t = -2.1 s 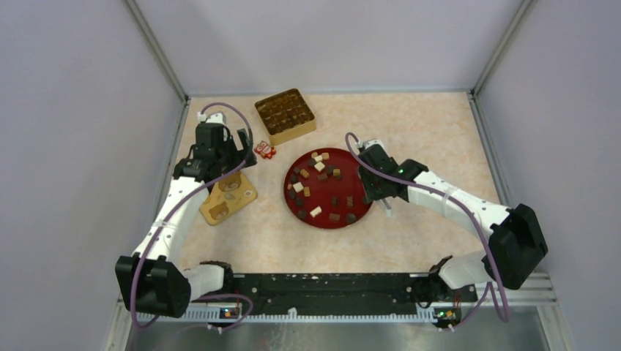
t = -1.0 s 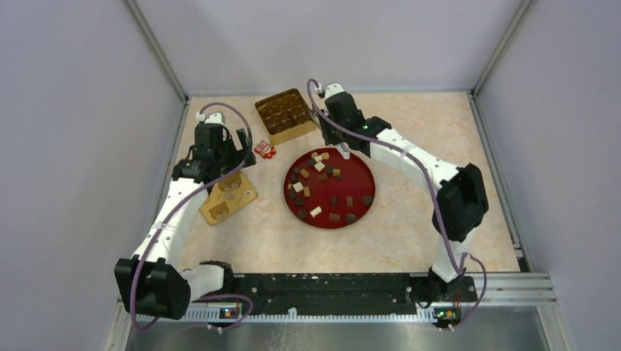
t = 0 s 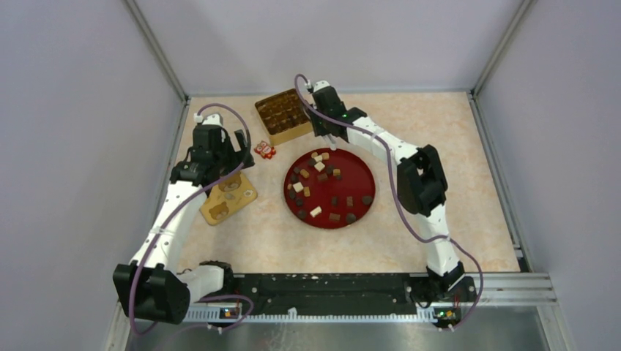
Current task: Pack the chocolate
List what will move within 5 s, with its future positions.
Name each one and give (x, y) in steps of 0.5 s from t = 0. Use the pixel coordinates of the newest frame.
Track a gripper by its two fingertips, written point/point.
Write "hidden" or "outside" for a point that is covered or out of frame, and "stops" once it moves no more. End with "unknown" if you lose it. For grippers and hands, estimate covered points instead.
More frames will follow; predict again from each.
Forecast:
metal tongs: (318, 128) (318, 128) (318, 127) (342, 135) (350, 159) (357, 183) (358, 189) (357, 182) (322, 145) (299, 140) (294, 141)
caramel square chocolate: (337, 173) (337, 173) (337, 173) (337, 173) (337, 173) (337, 173) (338, 171) (338, 162) (297, 120) (275, 121) (270, 123)
robot's right gripper: (316, 129)/(322, 127) (314, 129)/(322, 126) (315, 128)/(319, 127) (340, 137)/(344, 136) (364, 183)/(370, 181) (357, 189)/(365, 186) (356, 191)/(363, 188) (359, 187)/(366, 185) (319, 149)/(326, 146) (294, 144)/(300, 141) (291, 146)/(297, 143)

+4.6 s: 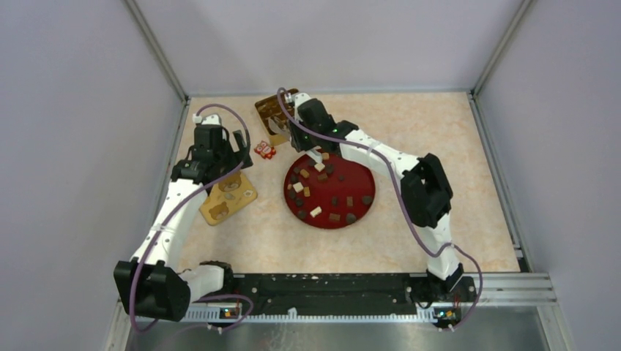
metal tongs: (295, 140) (293, 142) (294, 140) (314, 147) (342, 168) (352, 183) (350, 188) (349, 188) (341, 161) (332, 136) (327, 132)
dark chocolate piece: (329, 170) (329, 170) (329, 170) (329, 170) (329, 170) (329, 170) (329, 169) (329, 168) (322, 137) (314, 111) hidden
robot's right gripper: (293, 144)/(299, 141) (290, 146)/(297, 143) (292, 146)/(295, 144) (306, 139)/(310, 138) (349, 181)/(353, 179) (350, 184)/(358, 180) (348, 190)/(356, 186) (348, 190)/(354, 187) (349, 172)/(355, 169) (328, 133)/(334, 131) (322, 136)/(328, 134)

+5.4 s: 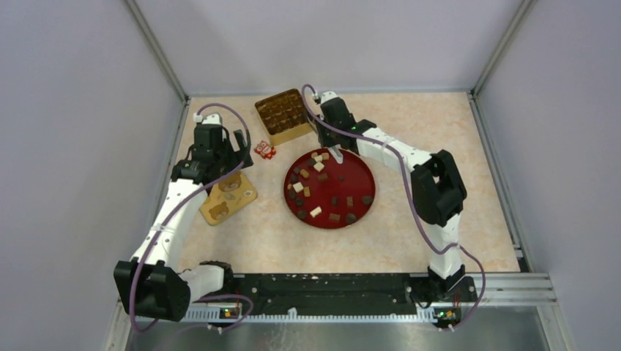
metal tongs: (325, 139) (324, 139) (324, 139) (324, 138) (326, 134) (338, 134) (349, 168) (353, 190) (350, 189) stops
robot's right gripper: (321, 139)/(327, 137) (320, 139)/(326, 138) (320, 139)/(326, 138) (320, 139)/(326, 137) (321, 137)/(325, 136) (343, 139)/(347, 138) (358, 187)/(362, 185) (351, 191)/(355, 188) (346, 189)/(350, 186) (348, 197)/(352, 194) (349, 199)/(353, 196)

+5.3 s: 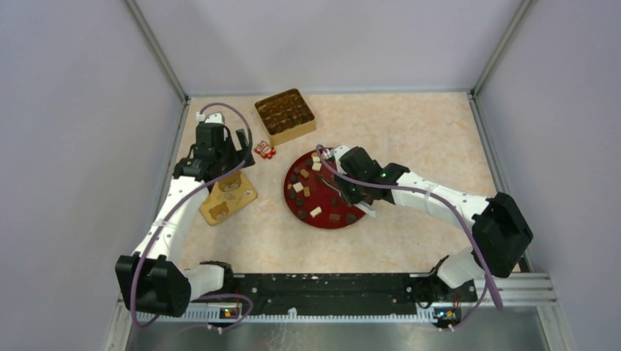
metal tongs: (348, 194) (349, 192) (349, 191) (349, 189) (353, 200) (354, 205) (353, 205) (353, 205) (353, 204) (353, 198) (399, 176)
robot's right gripper: (344, 197)/(348, 195) (345, 187)/(349, 185) (346, 192)/(350, 190) (347, 190)/(353, 187) (344, 194)/(354, 187) (341, 193)/(351, 186) (353, 203)/(360, 199) (355, 202)/(358, 200) (357, 202)/(357, 202) (360, 196)/(361, 196) (412, 175)/(412, 175)

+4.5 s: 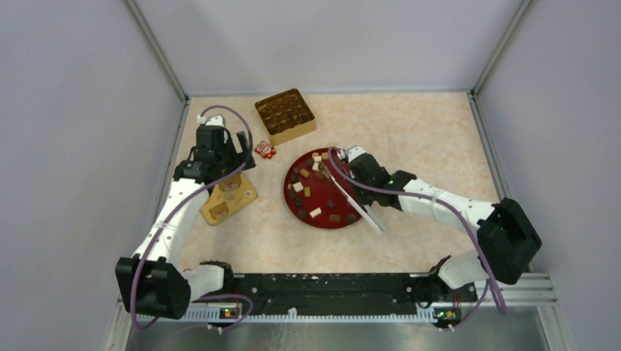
metal tongs: (353, 198) (402, 175) (407, 181) (405, 182) (400, 178) (398, 175) (394, 176) (356, 174) (353, 185) stops
robot's right gripper: (361, 193)/(361, 193) (413, 177)/(414, 177) (407, 176)/(418, 178) (400, 191)/(415, 194) (395, 185)/(407, 188) (394, 181)/(404, 184) (396, 176)/(401, 177) (354, 184)/(358, 182) (352, 192)/(358, 188) (347, 193)/(355, 188) (346, 193)/(352, 189)

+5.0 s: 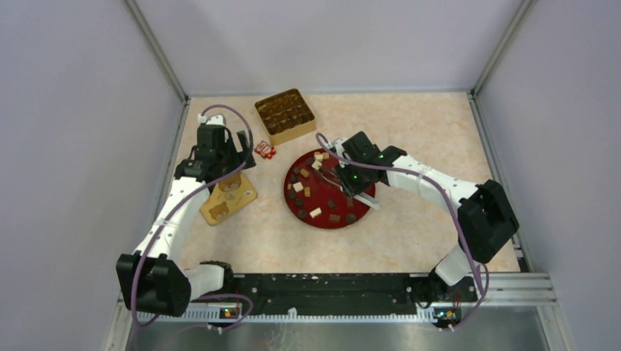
metal tongs: (348, 187) (343, 178) (331, 150) (310, 136) stops
brown rectangular chocolate: (319, 175) (314, 161) (302, 129) (290, 117) (288, 120) stops
robot's right gripper: (346, 193)/(352, 189) (350, 194)/(355, 190) (337, 160)/(343, 157) (308, 140)/(314, 137) (305, 142)/(310, 140) (304, 145)/(310, 142) (304, 145)/(310, 142) (303, 142)/(309, 140) (302, 142)/(309, 139) (302, 142)/(309, 139) (313, 141)/(318, 139)

